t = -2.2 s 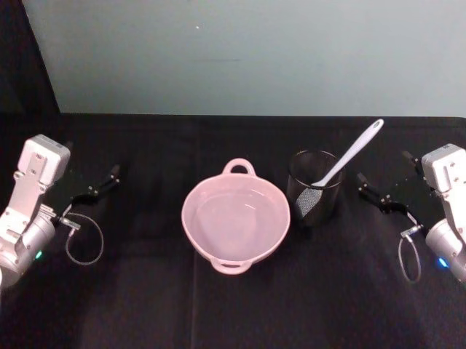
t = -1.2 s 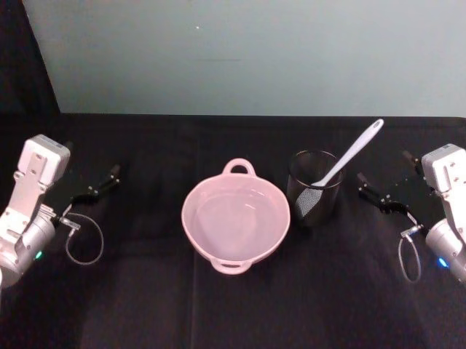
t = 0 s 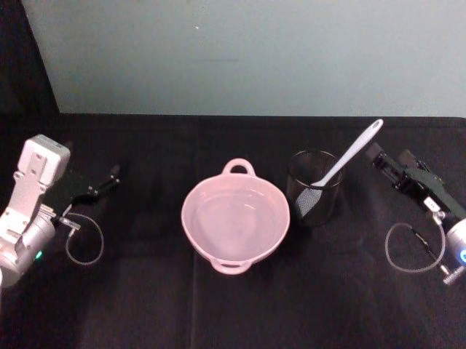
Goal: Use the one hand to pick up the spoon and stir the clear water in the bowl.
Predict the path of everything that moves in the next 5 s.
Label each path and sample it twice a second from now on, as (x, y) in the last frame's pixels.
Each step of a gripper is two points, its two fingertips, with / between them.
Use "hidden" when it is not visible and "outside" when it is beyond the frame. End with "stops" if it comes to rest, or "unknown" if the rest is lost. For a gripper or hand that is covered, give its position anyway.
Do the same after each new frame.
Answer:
white silicone spoon: (338, 169) (338, 169) (338, 169) (338, 169) (338, 167) (338, 165) (334, 162) (313, 155) (292, 148) (274, 151) (264, 177)
robot's right gripper: (370, 151)/(402, 155) (354, 137)/(381, 148) (342, 127)/(368, 141) (344, 128)/(367, 140) (351, 131)/(362, 137) (356, 134)/(360, 136) (359, 120)/(365, 120) (364, 87)/(371, 85) (319, 68)/(326, 65) (276, 117)/(282, 113) (262, 146)/(268, 141)

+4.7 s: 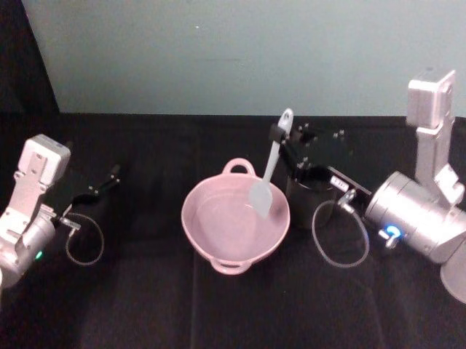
white silicone spoon: (271, 167) (260, 183) (235, 198) (220, 173) (244, 164) (247, 187) (224, 184) (234, 169) (250, 178) (234, 197) (220, 182)
robot's right gripper: (273, 132)/(278, 128) (259, 152)/(264, 147) (233, 169)/(238, 164) (218, 146)/(223, 141) (242, 137)/(247, 132) (242, 160)/(247, 155) (218, 161)/(223, 156) (233, 139)/(238, 135) (251, 150)/(256, 145) (225, 175)/(230, 170) (212, 153)/(217, 148)

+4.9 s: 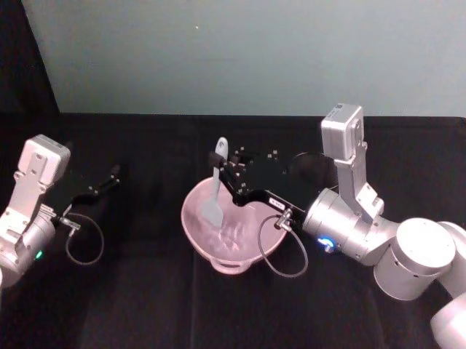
white silicone spoon: (216, 185) (234, 167) (249, 182) (231, 187) (230, 174) (250, 173) (238, 188) (231, 180) (247, 171) (251, 186) (233, 193)
robot's right gripper: (211, 158)/(216, 153) (229, 140)/(234, 136) (243, 156)/(248, 151) (224, 165)/(229, 160) (222, 146)/(228, 142) (249, 141)/(254, 137) (238, 163)/(243, 159) (220, 153)/(225, 148) (245, 137)/(250, 133) (252, 158)/(257, 153) (225, 170)/(230, 165)

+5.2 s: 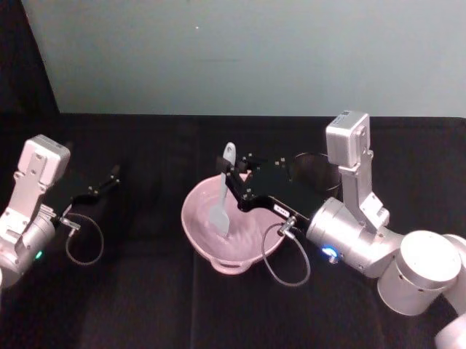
white silicone spoon: (224, 191) (238, 171) (259, 171) (245, 170) (232, 169) (242, 169) (256, 170) (250, 170) (243, 170) (247, 169) (265, 166)
robot's right gripper: (219, 162)/(224, 158) (234, 140)/(239, 136) (259, 148)/(265, 143) (237, 169)/(242, 164) (217, 154)/(222, 149) (241, 135)/(246, 130) (256, 154)/(261, 149) (221, 171)/(227, 166) (217, 150)/(223, 146) (245, 143)/(251, 139) (270, 131)/(276, 128)

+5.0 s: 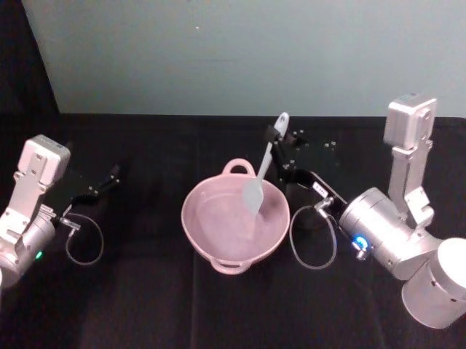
white silicone spoon: (265, 166) (307, 136) (348, 120) (349, 138) (342, 156) (340, 166) (339, 171) stops
robot's right gripper: (270, 131)/(276, 128) (323, 94)/(330, 94) (375, 78)/(381, 79) (379, 101)/(385, 103) (367, 121)/(372, 124) (365, 131)/(370, 134) (363, 136)/(368, 138) (364, 139)/(369, 142) (358, 135)/(373, 143) (353, 126)/(385, 141) (364, 145)/(412, 149)

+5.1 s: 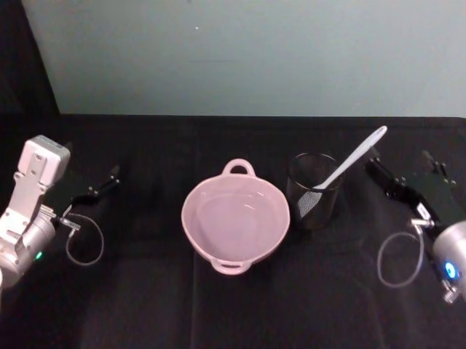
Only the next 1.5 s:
robot's right gripper: (369, 154)/(419, 155) (400, 183)/(455, 181) (404, 191)/(458, 189) (404, 190)/(458, 189)

